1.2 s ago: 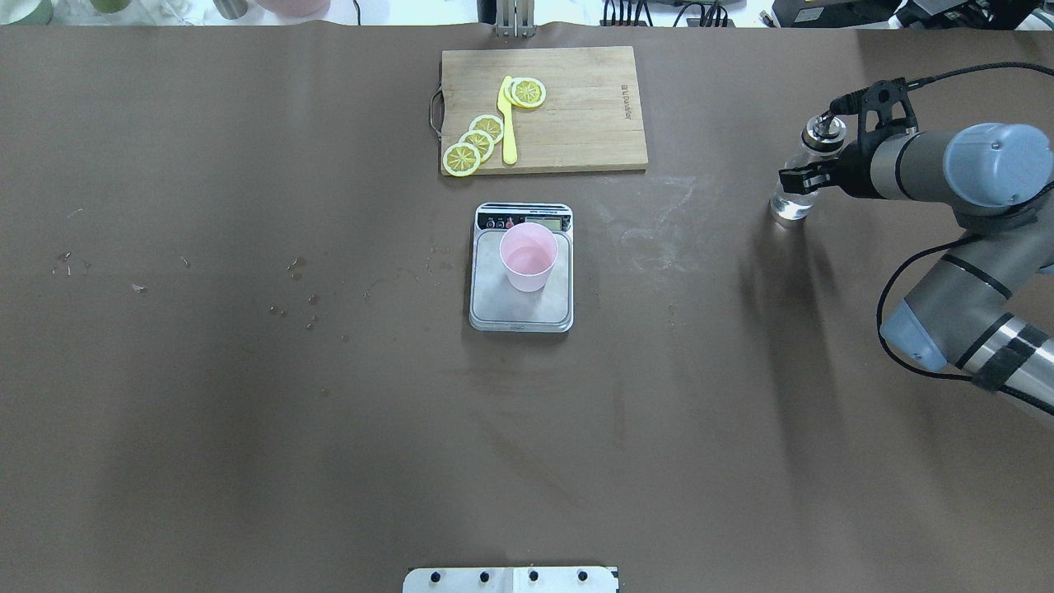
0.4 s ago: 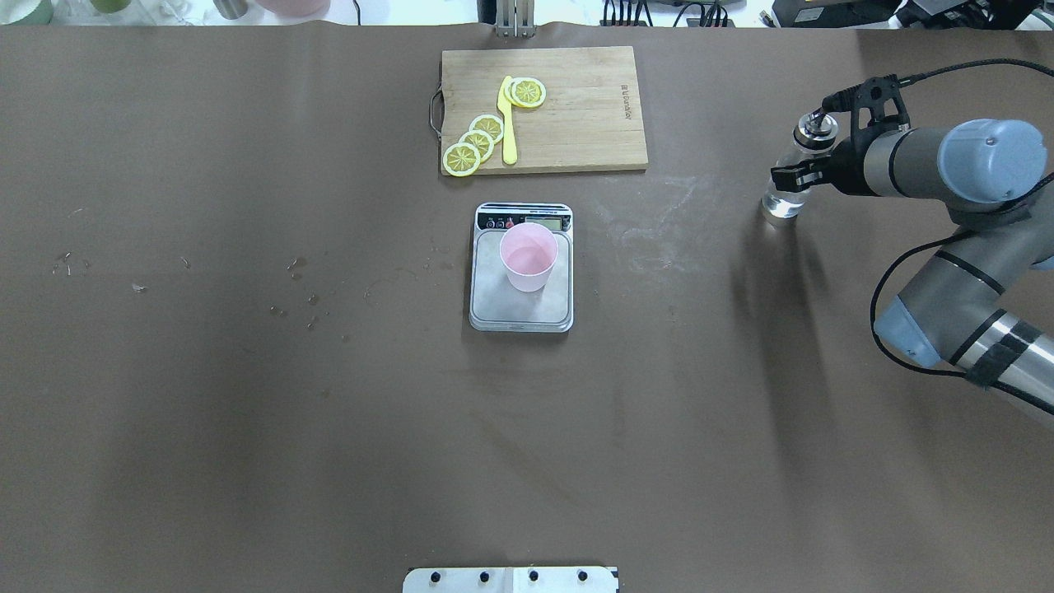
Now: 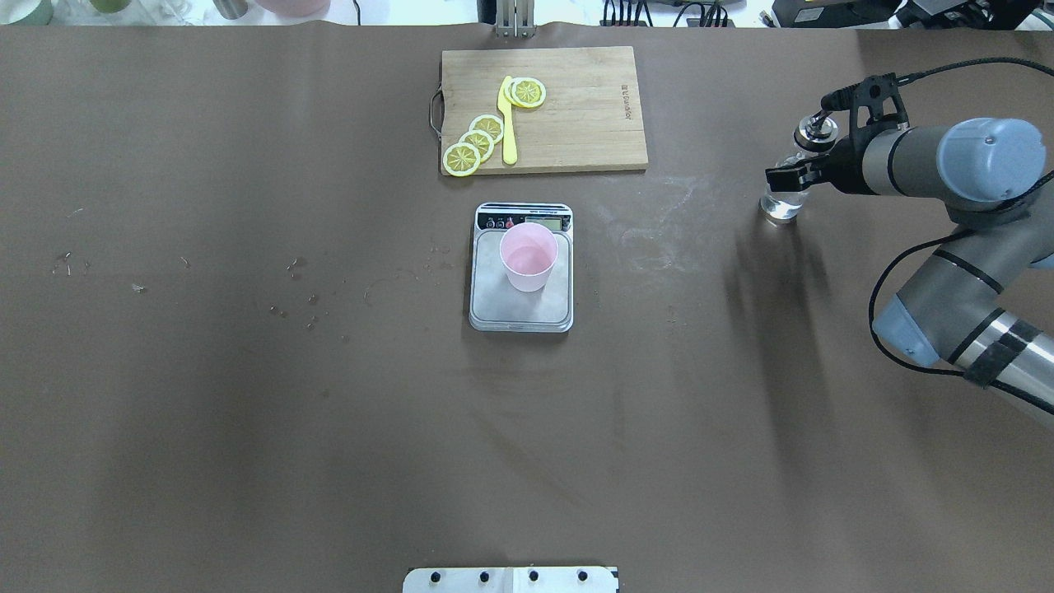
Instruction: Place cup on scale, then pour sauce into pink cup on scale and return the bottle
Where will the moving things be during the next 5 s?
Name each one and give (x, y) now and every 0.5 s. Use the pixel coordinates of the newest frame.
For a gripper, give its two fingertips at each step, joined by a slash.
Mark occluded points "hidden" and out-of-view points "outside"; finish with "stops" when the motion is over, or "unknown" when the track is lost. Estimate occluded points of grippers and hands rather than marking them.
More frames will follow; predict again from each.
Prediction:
robot's right gripper: (770, 175)/(814, 159) (770, 178)/(821, 159) (789, 192)/(840, 172) (828, 218)/(881, 198) (886, 236)/(944, 220) (941, 197)/(1004, 187) (975, 137)/(1037, 129) (1023, 110)/outside outside outside outside

